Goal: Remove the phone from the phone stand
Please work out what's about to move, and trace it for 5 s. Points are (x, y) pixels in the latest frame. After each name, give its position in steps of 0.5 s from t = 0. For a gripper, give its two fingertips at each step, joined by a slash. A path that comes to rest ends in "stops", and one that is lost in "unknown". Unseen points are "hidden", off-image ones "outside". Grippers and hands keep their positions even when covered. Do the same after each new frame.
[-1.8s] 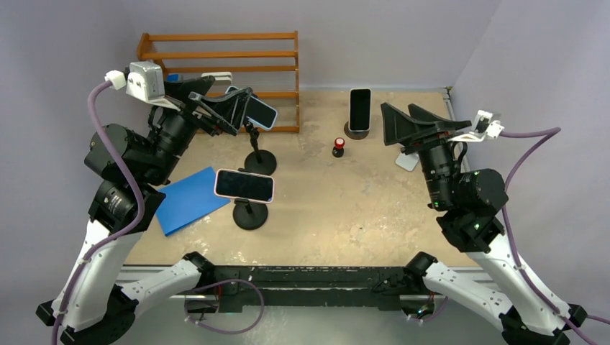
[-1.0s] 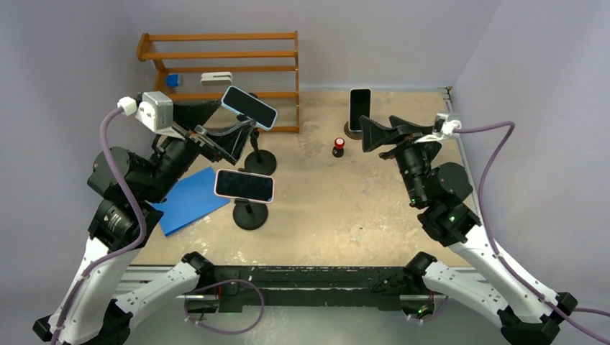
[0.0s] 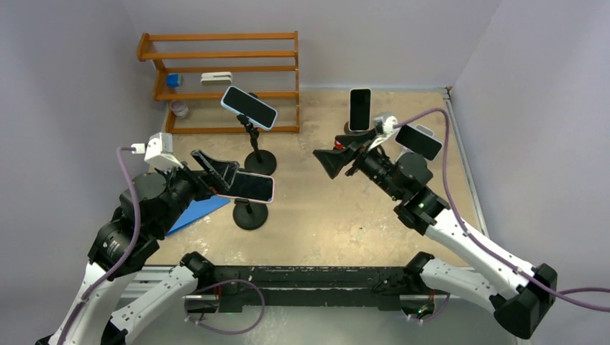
robot's left gripper: (211, 169)/(237, 162) (206, 182)/(230, 172) (217, 201)/(239, 190) (233, 207)/(251, 197) (240, 207)/(251, 198) (241, 206)/(248, 196) (244, 201)/(248, 192) (246, 200)/(249, 193) (245, 200)/(248, 193) (245, 198)/(247, 193) (248, 196)/(251, 192)
robot's right gripper: (314, 150)/(334, 137) (287, 162)/(303, 147) (284, 165)/(298, 150) (287, 166)/(301, 150) (290, 168)/(304, 152) (291, 171)/(305, 156) (292, 171)/(306, 156) (292, 171)/(306, 156) (292, 171)/(306, 155) (292, 170)/(307, 155) (298, 169)/(314, 153)

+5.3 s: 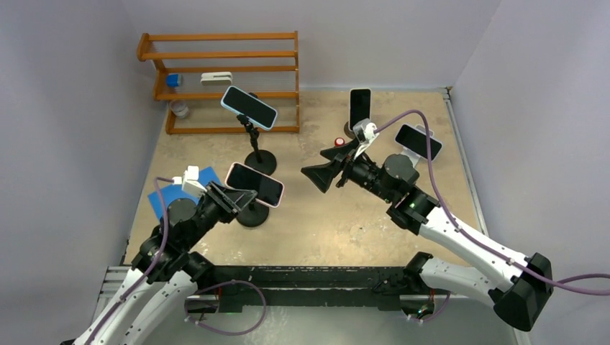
phone in pink case: (254, 185) (272, 183) (290, 181) (312, 170) (323, 173) (323, 178) (321, 183) stops
black phone stand with round base: (253, 201) (267, 200) (281, 199) (307, 188) (318, 192) (318, 196) stops
robot's left gripper: (253, 195)/(255, 192) (263, 193)/(267, 190) (282, 185)/(285, 183) (305, 171)/(307, 170) (315, 174)/(317, 172) (315, 179)/(317, 178) (313, 183)/(315, 182) (309, 182)/(314, 182) (297, 178)/(307, 178) (274, 168)/(289, 174) (262, 144)/(283, 158)
robot's right gripper: (303, 167)/(320, 151) (311, 166)/(330, 150) (325, 161)/(346, 144) (337, 162)/(360, 145) (339, 162)/(362, 146) (339, 162)/(362, 146) (336, 162)/(360, 147) (334, 161)/(358, 146) (333, 160)/(357, 145) (331, 147)/(357, 137) (332, 153)/(359, 143)

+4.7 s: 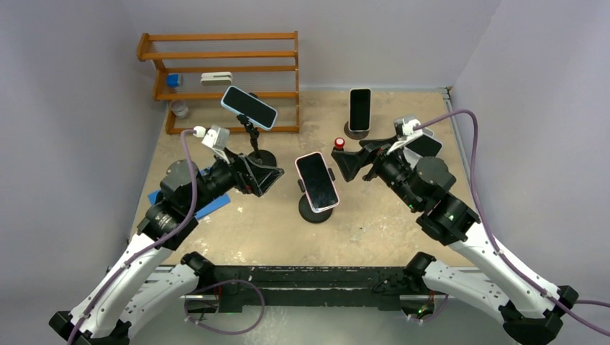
robot's left gripper: (263, 160)/(282, 169) (266, 144)/(288, 157) (260, 149)/(281, 163) (257, 147)/(279, 161) (257, 147)/(279, 161) (258, 148)/(281, 162) (258, 149)/(280, 162) (258, 149)/(281, 163) (259, 149)/(281, 163) (261, 150)/(282, 164) (264, 152)/(285, 167)
robot's right gripper: (333, 151)/(359, 140) (328, 160)/(356, 150) (342, 145)/(374, 140) (343, 106)/(376, 111) (320, 106)/(353, 103) (326, 152)/(357, 141) (313, 168)/(340, 153) (309, 194)/(337, 180) stops

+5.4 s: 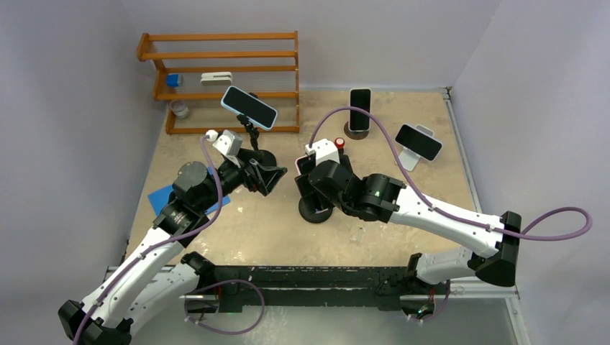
robot's left gripper: (265, 153)/(285, 168) (266, 153)/(286, 168) (277, 163)/(293, 174) (293, 183)/(302, 187) (301, 187)/(306, 187) (304, 187)/(307, 187) (306, 188)/(308, 188) (306, 188)/(308, 188) (306, 188)/(308, 188) (305, 190)/(307, 190) (301, 192)/(303, 193)

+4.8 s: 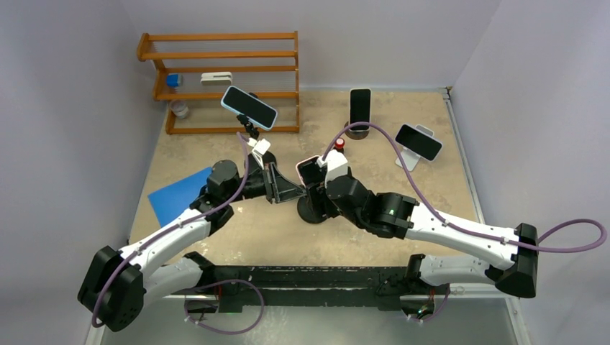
robot's right gripper: (311, 200)/(333, 189) (316, 194)/(339, 184) (316, 196)/(338, 184) (312, 197)/(333, 184) (312, 197)/(333, 184) (307, 193)/(333, 177) (308, 194)/(334, 177) (311, 193)/(337, 174) (310, 193)/(335, 174) (309, 195)/(331, 178) (310, 195)/(330, 180)

